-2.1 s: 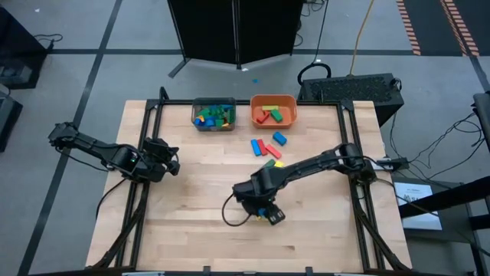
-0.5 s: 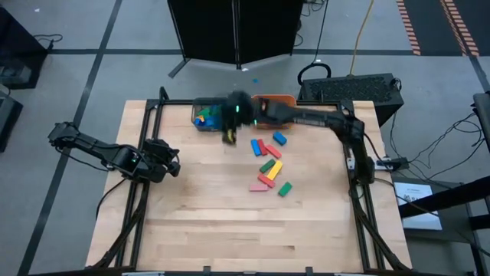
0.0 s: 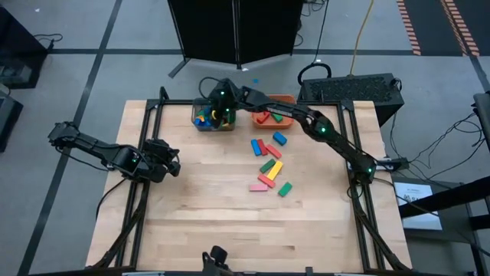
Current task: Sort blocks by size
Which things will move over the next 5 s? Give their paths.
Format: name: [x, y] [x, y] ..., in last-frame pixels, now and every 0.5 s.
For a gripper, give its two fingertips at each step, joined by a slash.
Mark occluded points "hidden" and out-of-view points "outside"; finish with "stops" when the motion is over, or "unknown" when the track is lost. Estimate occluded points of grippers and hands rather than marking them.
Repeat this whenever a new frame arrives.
long blue block: [279, 138] [279, 138] [279, 138] hidden hidden [266, 102] [264, 105] [261, 110] [258, 113] stops
robot's right gripper: [206, 113]/[208, 109] [223, 109]/[228, 100] [274, 128]/[280, 120] [277, 140]/[285, 135] [275, 145]/[282, 140] [266, 132]/[269, 130] [261, 109]/[265, 107] [256, 113]/[265, 107] [268, 153]/[273, 143] [268, 157]/[275, 149] [273, 157]/[275, 155]

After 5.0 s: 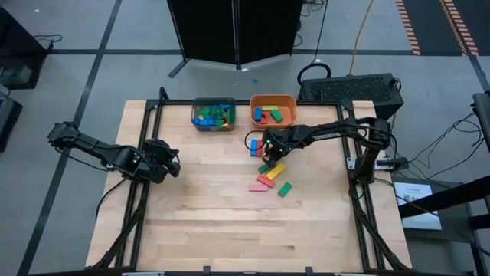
long coral red block: hidden [259, 116] [281, 96] [286, 114] stops
long yellow block: [276, 171] [276, 171] [276, 171] [276, 171] [276, 171] [276, 171] [276, 172] [274, 172] [263, 154] [268, 116] [277, 103]
long dark green block: [266, 167] [266, 167] [266, 167] [266, 167] [266, 167] [266, 167] [266, 167] [264, 167] [258, 163] stops
robot's right gripper: [273, 157]/[275, 155] [260, 124]/[262, 122] [283, 105]/[288, 102] [265, 127]/[270, 121] [282, 175]/[281, 166] [280, 174]/[280, 165] [279, 172]/[277, 163] [279, 175]/[276, 166] [271, 167]/[271, 163] [266, 109]/[268, 106] [281, 109]/[286, 103]

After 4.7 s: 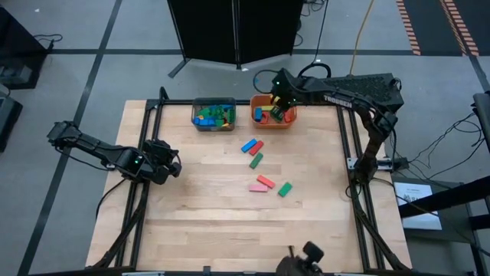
long yellow block: [276, 99] [278, 106] [280, 108] [281, 108] [281, 108] [281, 108] hidden [281, 108] stops
long red block: [256, 148] [256, 148] [256, 148] [256, 148] [256, 148] [252, 147] [252, 131] [271, 114] [273, 121] hidden hidden
robot's right gripper: [279, 105]/[281, 102] [277, 113]/[283, 104] [256, 148]/[253, 135] [261, 150]/[257, 139] [261, 150]/[259, 143] [261, 149]/[260, 145] [260, 127]/[260, 123] [274, 111]/[276, 105] [254, 130]/[254, 120] [246, 148]/[243, 138] [250, 149]/[249, 140]

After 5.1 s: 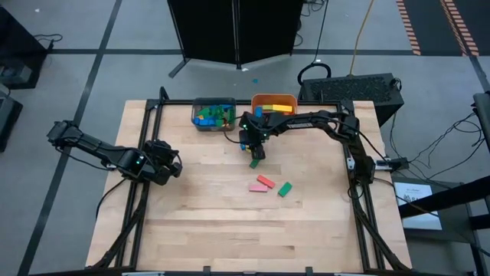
long blue block: [248, 144] [244, 142] [256, 121] [272, 109] hidden hidden [279, 112] [279, 112] hidden [279, 112] [278, 112]
long dark green block: [256, 160] [256, 160] [256, 160] [256, 160] [256, 160] [256, 160] [256, 160] hidden hidden [274, 109] [275, 116]
robot's right gripper: [251, 148]/[250, 141] [251, 148]/[251, 145] [254, 116]/[254, 113] [274, 110]/[279, 102] [255, 145]/[254, 134] [256, 164]/[250, 154] [259, 163]/[254, 155] [253, 154]/[252, 151] [265, 109]/[265, 106] [273, 110]/[276, 101] [259, 148]/[261, 139]

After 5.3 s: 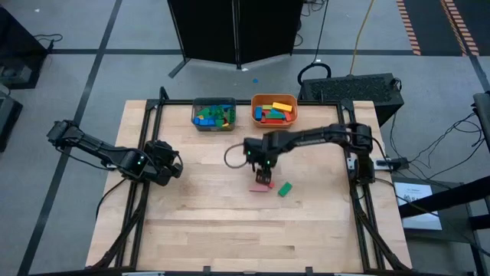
long coral red block: [266, 182] [266, 182] hidden hidden [266, 179] hidden [262, 102] stops
robot's right gripper: [261, 174]/[263, 165] [258, 179]/[261, 169] [261, 169]/[264, 160] [261, 167]/[265, 158] [268, 173]/[272, 165] [263, 164]/[265, 161] [260, 108]/[262, 106] [263, 101]/[271, 95] [247, 152]/[250, 143] [251, 183]/[255, 173] [259, 191]/[263, 181]

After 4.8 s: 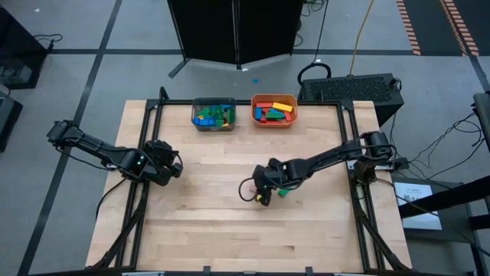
long pink block: [259, 190] [258, 192] [254, 178] [255, 182] [253, 180] [247, 133] hidden hidden hidden [278, 110] [278, 110]
robot's right gripper: [256, 189]/[260, 179] [260, 192]/[264, 183] [253, 177]/[258, 168] [251, 180]/[255, 171] [256, 175]/[258, 172] [249, 129]/[251, 127] [273, 106]/[279, 102] [260, 153]/[261, 144] [284, 193]/[280, 183] [290, 194]/[287, 185] [279, 187]/[279, 182]

